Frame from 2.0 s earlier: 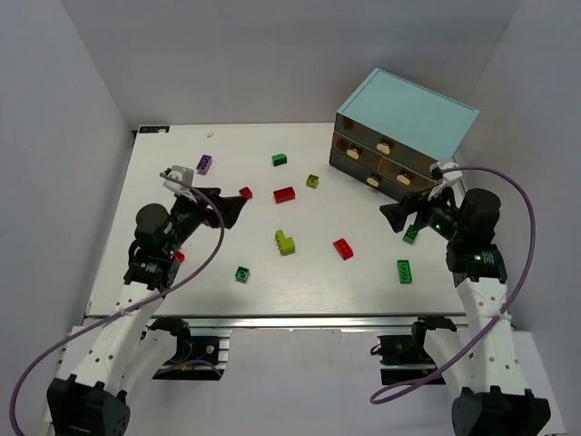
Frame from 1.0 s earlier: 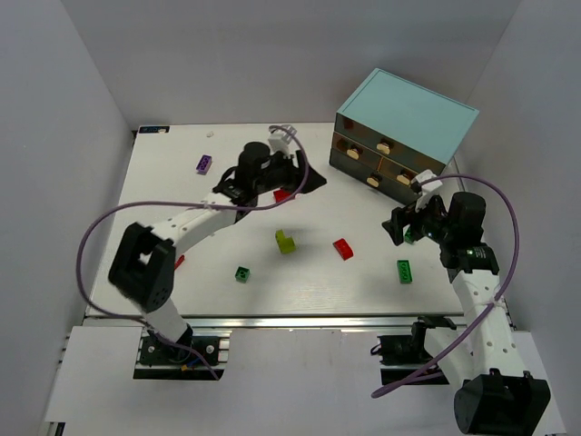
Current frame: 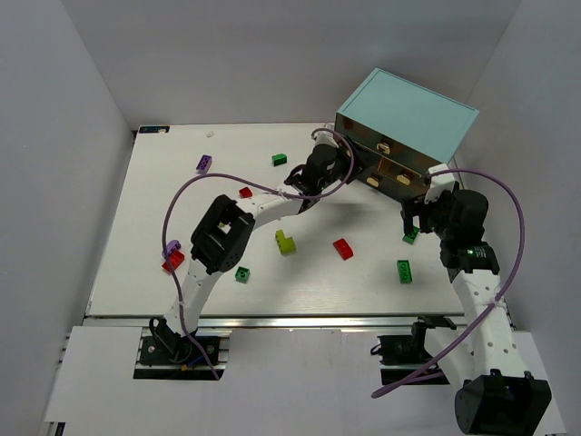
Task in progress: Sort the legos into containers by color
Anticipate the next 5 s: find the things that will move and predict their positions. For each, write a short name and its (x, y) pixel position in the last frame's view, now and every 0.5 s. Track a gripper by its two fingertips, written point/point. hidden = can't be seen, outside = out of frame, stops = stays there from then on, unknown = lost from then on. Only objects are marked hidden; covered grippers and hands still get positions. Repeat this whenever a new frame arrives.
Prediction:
wide translucent drawer: (391, 140) (391, 140) (391, 140) (391, 140) (391, 140) (391, 140) (383, 151) (376, 158) stops
robot's left gripper: (367, 167)/(379, 157) (374, 163)/(380, 155) (381, 149)/(389, 139) (382, 156)/(390, 146) (381, 156)/(389, 146) (383, 152)/(387, 146) (367, 170)/(372, 165) (352, 175)/(363, 165) (302, 190)/(308, 187) (233, 214)/(257, 216) (220, 221)/(246, 224)
robot's right gripper: (402, 211)/(432, 201) (402, 211)/(431, 202) (401, 212)/(431, 202) (401, 212)/(431, 202) (401, 212)/(431, 202) (401, 212)/(430, 202) (396, 214)/(424, 203) (374, 241)/(391, 217) (362, 249)/(366, 238) (331, 264)/(341, 244) (333, 262)/(350, 246)

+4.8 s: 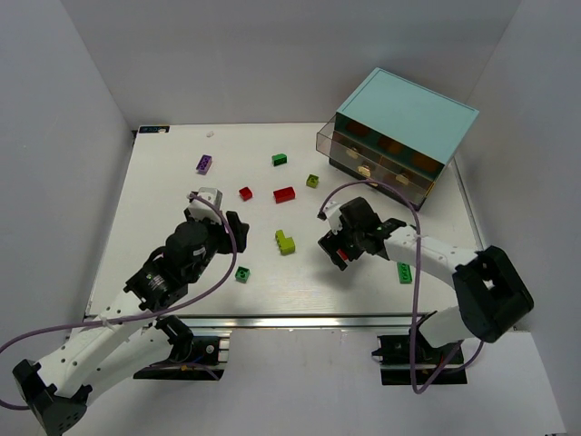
rounded red brick: (343, 249) (337, 250) (336, 191) (368, 146) (371, 154) stops
small red brick: (245, 193) (245, 193) (245, 193) (245, 193) (245, 193) hidden hidden (243, 194) (242, 192) (247, 185) (259, 176)
robot's left gripper: (222, 221)/(247, 224) (219, 221)/(244, 224) (218, 221)/(245, 225) (219, 221)/(247, 226) (224, 222)/(252, 227) (245, 208)/(252, 208) (238, 190)/(260, 182) (239, 192)/(259, 183) (235, 195)/(255, 186) (241, 179)/(259, 172) (256, 177)/(266, 174)
robot's right gripper: (333, 261)/(350, 243) (338, 255)/(344, 249) (329, 203)/(335, 192) (368, 140)/(378, 133) (366, 152)/(380, 140) (367, 176)/(367, 176) (348, 244)/(357, 221) (349, 239)/(359, 216) stops

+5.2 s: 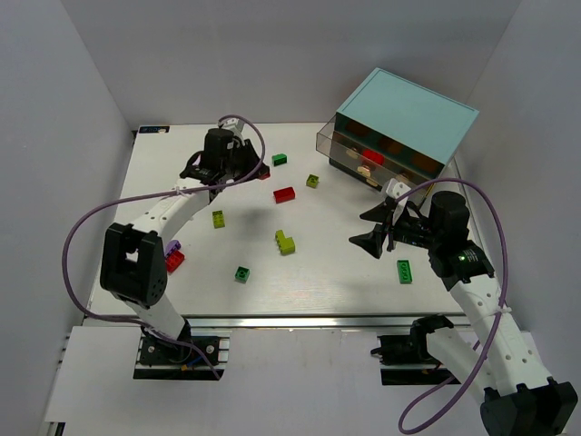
small red brick: (263, 173) (289, 148) (330, 132) (343, 130) (339, 134) (335, 136) stops
robot's left gripper: (262, 171)/(267, 170) (288, 148)/(292, 146) (338, 128)/(341, 126) (340, 126)/(346, 122) (337, 131)/(344, 126) (329, 136)/(338, 130) (326, 139)/(332, 135) (261, 169)/(269, 167) (183, 240)/(209, 227) (177, 250)/(204, 239) (179, 249)/(205, 239)
robot's right gripper: (349, 237)/(359, 216) (353, 231)/(366, 211) (363, 209)/(385, 188) (369, 202)/(394, 181) (371, 201)/(397, 180) (372, 201)/(397, 180) (370, 203)/(394, 181) (337, 229)/(342, 207) (288, 215)/(282, 188) (279, 203)/(272, 179) (280, 201)/(275, 180)

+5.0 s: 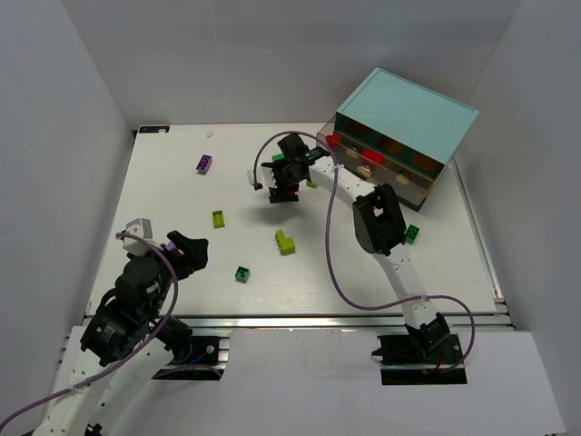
long red brick: (284, 194) (285, 196) (288, 194) (346, 144) (375, 142) (398, 167) stops
robot's left gripper: (178, 249)/(205, 239) (177, 249)/(203, 239) (177, 249)/(202, 239) (175, 249)/(200, 239) (174, 250)/(198, 240) (186, 246)/(194, 242) (195, 251)/(211, 242) (168, 257)/(191, 239) (158, 274)/(181, 257) (159, 272)/(183, 255) (164, 270)/(181, 258)
robot's right gripper: (281, 201)/(276, 180) (286, 203)/(283, 194) (286, 200)/(286, 190) (347, 147)/(355, 137) (370, 142)/(378, 133) (372, 144)/(383, 134) (351, 212)/(351, 212) (340, 225)/(348, 204) (340, 222)/(350, 200) stops

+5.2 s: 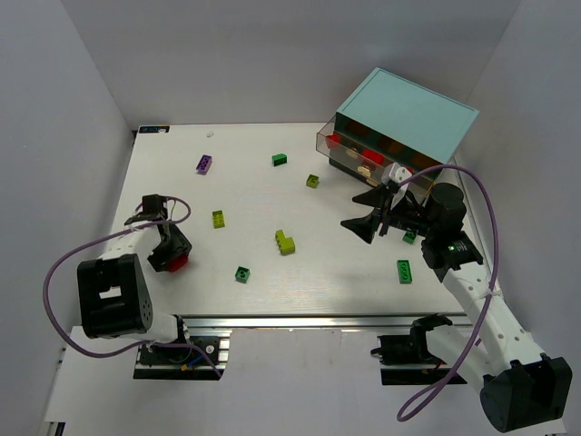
chunky red brick: (177, 263) (206, 231) (273, 165) (345, 125) hidden hidden hidden (354, 144) stops
robot's left gripper: (167, 268)/(185, 255) (198, 237)/(214, 225) (260, 160)/(273, 154) (335, 121)/(353, 119) (335, 125)/(356, 124) (338, 121)/(360, 119) (340, 110)/(347, 109) (240, 178)/(261, 180) (240, 218)/(265, 225) stops
robot's right gripper: (340, 221)/(351, 199) (343, 217)/(356, 197) (369, 192)/(370, 191) (381, 186)/(383, 185) (381, 187)/(384, 185) (371, 197)/(385, 184) (367, 207)/(378, 191) (369, 207)/(369, 207) (381, 203)/(383, 200) (371, 194)/(373, 191) (376, 176)/(379, 174)

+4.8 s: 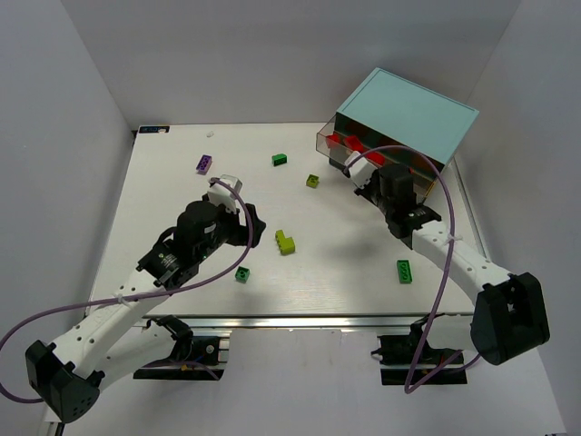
wide translucent drawer: (376, 159) (382, 151) (389, 143) stops
robot's left gripper: (239, 216)/(265, 223) (236, 216)/(262, 223) (235, 216)/(262, 223) (236, 216)/(263, 224) (277, 225)/(278, 225) (331, 190)/(342, 187) (350, 166)/(360, 158) (354, 156)/(363, 148) (351, 159)/(360, 150) (348, 157)/(356, 150) (345, 158)/(349, 153)
robot's right gripper: (375, 181)/(377, 179) (380, 168)/(382, 166) (392, 152)/(394, 150) (395, 151)/(398, 149) (360, 188)/(366, 181) (370, 198)/(370, 198) (375, 195)/(378, 193) stops

